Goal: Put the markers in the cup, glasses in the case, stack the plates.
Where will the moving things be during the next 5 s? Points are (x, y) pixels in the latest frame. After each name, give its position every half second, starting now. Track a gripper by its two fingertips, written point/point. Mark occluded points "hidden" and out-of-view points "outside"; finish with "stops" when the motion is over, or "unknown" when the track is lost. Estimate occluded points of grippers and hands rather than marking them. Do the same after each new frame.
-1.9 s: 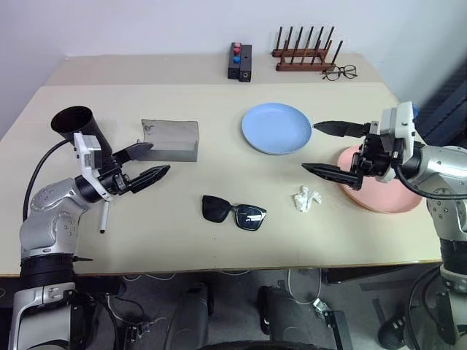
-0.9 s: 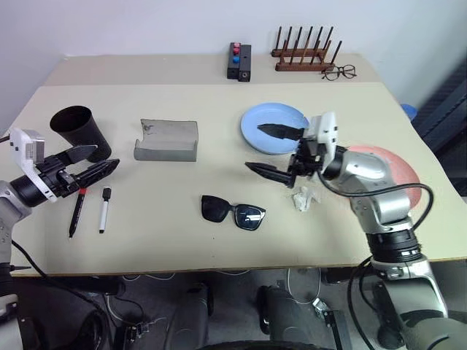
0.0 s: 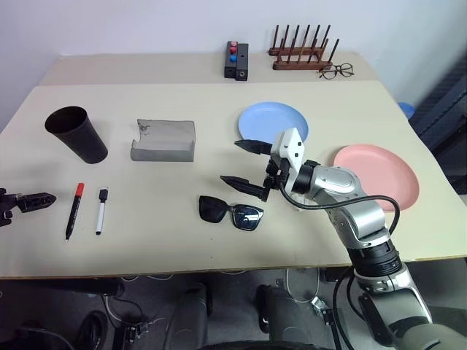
black marker with red cap: (74, 211) (74, 211) (74, 211) (61, 198) (47, 184) (26, 152) (19, 79) (21, 61) (36, 84) (67, 114) (87, 133)
left gripper: (18, 198)/(56, 198) (48, 206)/(80, 202) (51, 201)/(82, 197) (46, 191)/(68, 188) (41, 182)/(53, 179) (26, 154)/(30, 151) (17, 77)/(21, 74) (18, 59)/(24, 58) (35, 85)/(41, 83) (37, 92)/(54, 93) (37, 97)/(75, 100)
right gripper: (234, 142)/(220, 176) (238, 144)/(223, 179) (242, 143)/(225, 176) (246, 139)/(230, 172) (251, 135)/(234, 167) (253, 128)/(238, 162) (256, 112)/(238, 144) (261, 111)/(242, 139) (264, 112)/(244, 141) stops

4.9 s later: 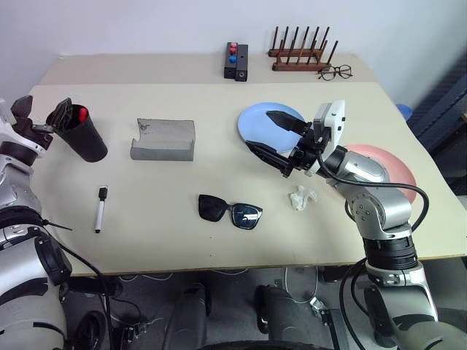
white marker with black cap: (101, 210) (101, 210) (101, 210) (101, 210) (101, 210) (106, 209) (115, 185) (101, 151) (70, 121) (39, 91) hidden
left gripper: (31, 96)/(70, 98) (59, 101)/(93, 107) (74, 154)/(105, 151) (80, 190)/(111, 181) (91, 193)/(120, 186) (105, 194)/(119, 190) (117, 171)/(122, 169) (99, 138)/(105, 135) (64, 107)/(69, 105) (28, 76)/(33, 75) (20, 77)/(36, 76)
right gripper: (266, 112)/(245, 141) (270, 117)/(252, 147) (268, 124)/(255, 156) (266, 131)/(255, 163) (265, 130)/(254, 163) (266, 130)/(253, 162) (269, 128)/(255, 159) (271, 124)/(257, 155) (272, 121)/(257, 152) (273, 117)/(258, 149) (275, 117)/(260, 148)

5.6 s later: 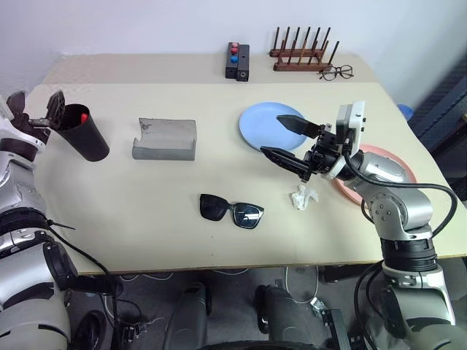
gray glasses case: (166, 141) (166, 141) (166, 141) (163, 144) (155, 148) (155, 160) (148, 184) (149, 203) (151, 222) (153, 225) (154, 225)
left gripper: (23, 91)/(61, 90) (91, 100)/(119, 112) (157, 122)/(175, 144) (165, 142)/(176, 155) (169, 156)/(175, 162) (164, 168)/(170, 175) (155, 189)/(159, 201) (162, 204)/(160, 226) (168, 219)/(160, 251) (204, 187)/(194, 220) (239, 192)/(225, 221)
right gripper: (276, 117)/(260, 147) (286, 120)/(268, 148) (298, 121)/(277, 148) (299, 128)/(279, 154) (301, 132)/(281, 159) (304, 138)/(288, 168) (303, 142)/(289, 174) (302, 141)/(288, 173) (301, 140)/(286, 172) (319, 146)/(306, 182) (326, 148)/(310, 183)

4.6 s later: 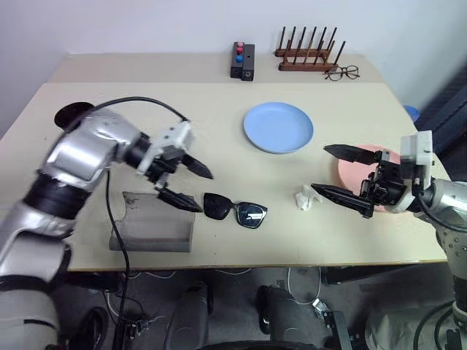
black sunglasses: (231, 211) (231, 211) (235, 214) (240, 201) (214, 181) (168, 189) (161, 210) (155, 231) stops
left gripper: (213, 178)/(202, 211) (245, 195)/(231, 223) (239, 209)/(233, 222) (243, 196)/(241, 203) (217, 174)/(218, 182) (172, 181)/(174, 189) (166, 204)/(166, 211) (159, 227)/(158, 233) (163, 229)/(158, 239) (171, 216)/(155, 246) (167, 187)/(163, 198)
right gripper: (323, 147)/(311, 184) (326, 148)/(309, 183) (328, 146)/(311, 181) (327, 142)/(308, 177) (323, 140)/(304, 175) (319, 139)/(301, 174) (318, 140)/(301, 175) (317, 141)/(300, 176) (317, 140)/(300, 175) stops

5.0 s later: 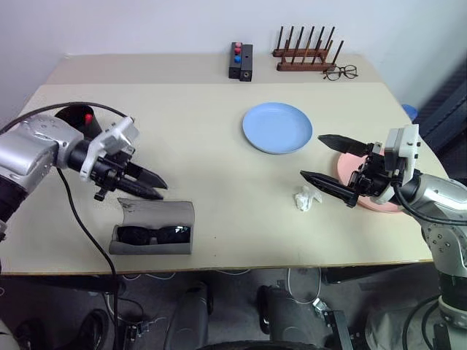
gray glasses case: (154, 227) (154, 227) (153, 230) (149, 240) stops
pink plate: (377, 178) (377, 178) (377, 178) (377, 178) (377, 178) (377, 178) (380, 172) (357, 150) (300, 121) (282, 123) (279, 125)
left gripper: (167, 187)/(163, 198) (168, 175)/(166, 179) (161, 199)/(159, 202) (155, 222)/(153, 226) (166, 186)/(165, 194) (185, 144)/(176, 168) (190, 142)/(184, 173) (188, 135)/(188, 167) (179, 121)/(191, 150) (178, 116)/(193, 145) (180, 123)/(190, 151)
right gripper: (317, 136)/(300, 171) (298, 152)/(288, 194) (292, 154)/(283, 196) (298, 147)/(286, 185) (299, 144)/(285, 180) (347, 152)/(323, 176) (356, 172)/(345, 181) (334, 158)/(329, 161) (283, 135)/(278, 140) (280, 133)/(268, 147) (309, 141)/(290, 165)

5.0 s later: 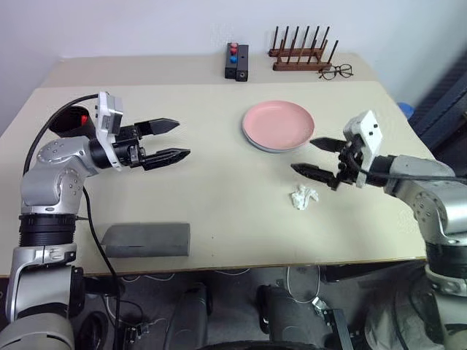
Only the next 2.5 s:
crumpled white tissue: (304, 198) (306, 197) (305, 191) (301, 104) (282, 136) (281, 138)
left gripper: (180, 123)/(190, 151) (182, 116)/(193, 143) (180, 112)/(193, 139) (178, 108)/(193, 134) (171, 116)/(188, 141) (170, 136)/(185, 161)
right gripper: (309, 141)/(290, 165) (312, 184)/(294, 205) (303, 187)/(297, 192) (298, 103)/(293, 106) (306, 98)/(279, 112) (310, 141)/(302, 174)

